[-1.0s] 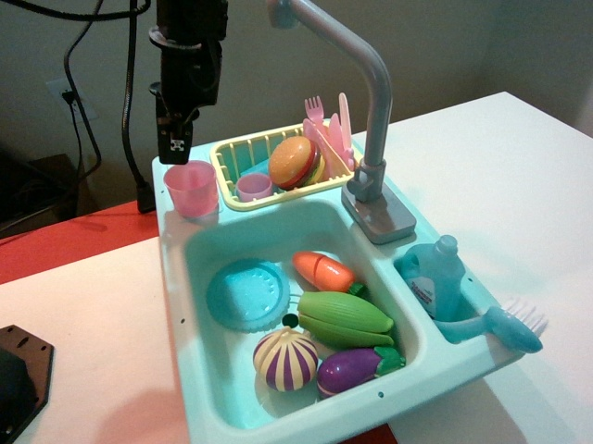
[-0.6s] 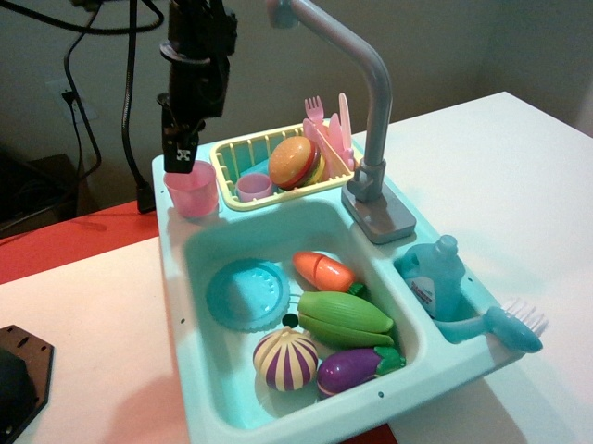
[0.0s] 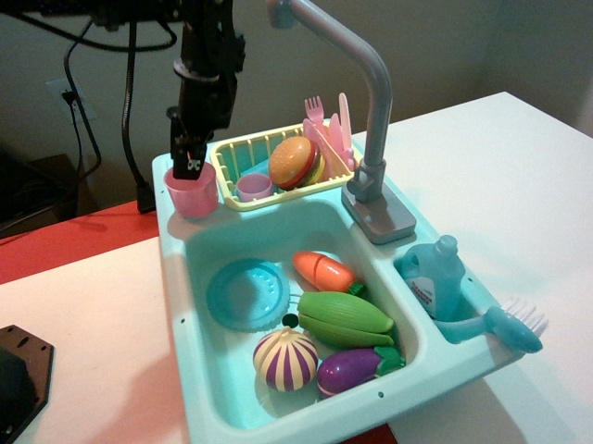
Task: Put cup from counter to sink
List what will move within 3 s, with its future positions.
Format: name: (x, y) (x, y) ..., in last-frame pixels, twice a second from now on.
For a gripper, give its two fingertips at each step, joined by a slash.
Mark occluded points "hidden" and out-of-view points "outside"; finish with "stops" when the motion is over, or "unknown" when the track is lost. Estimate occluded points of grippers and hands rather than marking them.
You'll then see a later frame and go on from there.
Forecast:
pink plastic cup: (192, 190) (184, 191) (185, 187) (231, 202) (258, 226) (254, 247) (250, 268)
black robot gripper: (186, 179)/(186, 166) (186, 185)/(179, 177) (188, 179)/(179, 172) (237, 197)/(224, 190) (268, 222)/(251, 214) (266, 243)/(249, 232) (265, 265)/(246, 250)

